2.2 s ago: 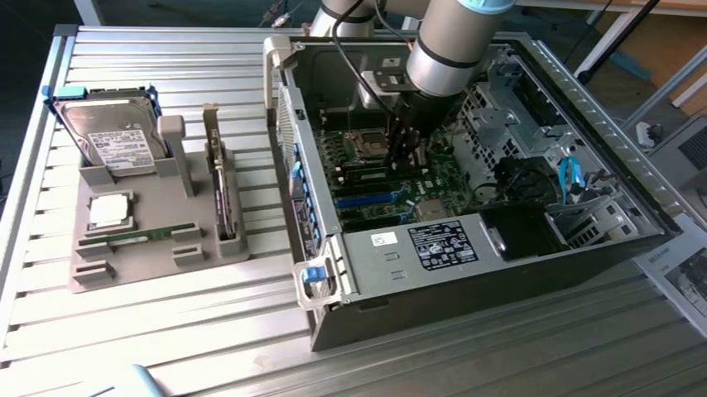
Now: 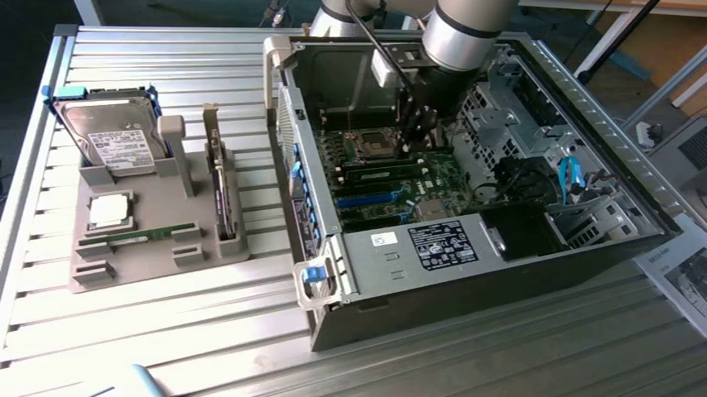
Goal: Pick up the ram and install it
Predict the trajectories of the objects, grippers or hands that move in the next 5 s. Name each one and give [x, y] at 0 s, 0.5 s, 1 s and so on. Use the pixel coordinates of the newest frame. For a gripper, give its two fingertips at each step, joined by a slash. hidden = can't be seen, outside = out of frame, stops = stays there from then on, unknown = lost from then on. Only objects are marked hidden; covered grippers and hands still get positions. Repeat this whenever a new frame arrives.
black robot gripper: [400, 157]/[397, 151] [416, 155]/[413, 150] [428, 154]/[426, 149] [437, 153]/[435, 149] [434, 156]/[432, 152] [431, 159]/[429, 154] [428, 161]/[426, 157] [428, 161]/[426, 157] stops

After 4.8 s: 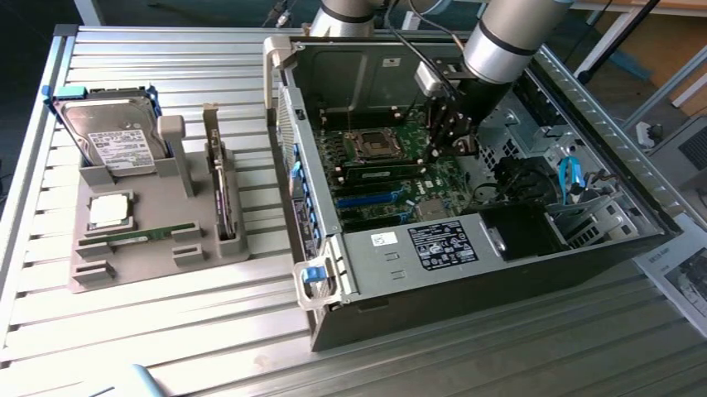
black robot gripper: [426, 162]/[424, 158] [417, 162]/[415, 158] [401, 164]/[399, 159] [378, 166]/[377, 162] [365, 168]/[364, 163] [357, 169]/[356, 164] [356, 170]/[355, 166] [356, 171]/[355, 167] [356, 171]/[355, 167] [359, 165]/[358, 160] [362, 157]/[361, 152]

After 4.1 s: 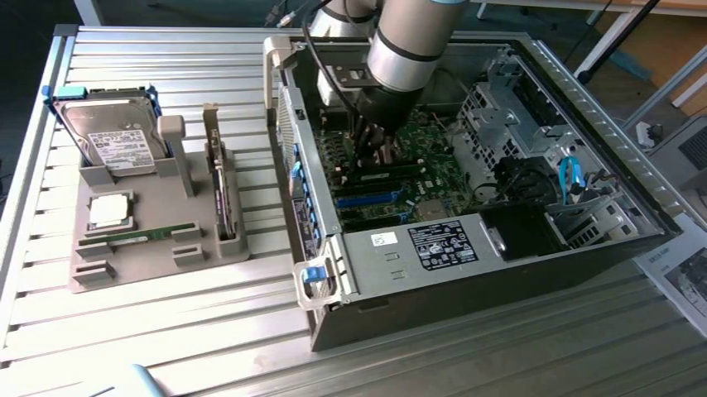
black robot gripper: [356, 171]/[355, 167] [359, 163]/[358, 159] [365, 156]/[364, 152] [380, 155]/[378, 150] [392, 151]/[390, 147] [400, 140]/[397, 135] [407, 128]/[404, 123] [414, 117]/[410, 112] [416, 111]/[413, 107] stops

